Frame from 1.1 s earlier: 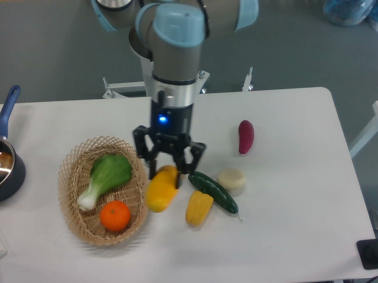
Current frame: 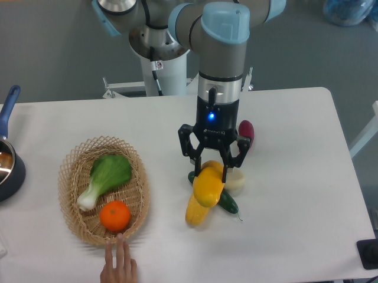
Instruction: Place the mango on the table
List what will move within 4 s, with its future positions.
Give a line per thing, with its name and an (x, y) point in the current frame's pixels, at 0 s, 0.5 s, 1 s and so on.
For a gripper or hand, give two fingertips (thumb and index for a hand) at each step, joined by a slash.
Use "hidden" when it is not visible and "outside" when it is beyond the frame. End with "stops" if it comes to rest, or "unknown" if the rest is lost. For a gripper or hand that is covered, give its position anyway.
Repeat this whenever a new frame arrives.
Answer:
yellow mango: (209, 184) (233, 205) (251, 220) (263, 232) (275, 244) (271, 244) (262, 241) (260, 242) (264, 245)
wicker basket: (104, 190) (96, 202) (92, 208) stops
green bok choy: (106, 179) (102, 190) (100, 195) stops
orange fruit: (115, 216) (99, 231) (91, 238) stops
human hand: (101, 281)/(109, 242) (75, 282)/(84, 258) outside outside outside outside outside outside outside
gripper: (223, 179)/(200, 174) (235, 195)/(215, 188) (279, 224)/(260, 215) (296, 245)/(278, 236) (294, 244)/(276, 234) (279, 243)/(263, 232) (273, 241)/(256, 230) (268, 235)/(250, 224) (275, 237)/(247, 219)

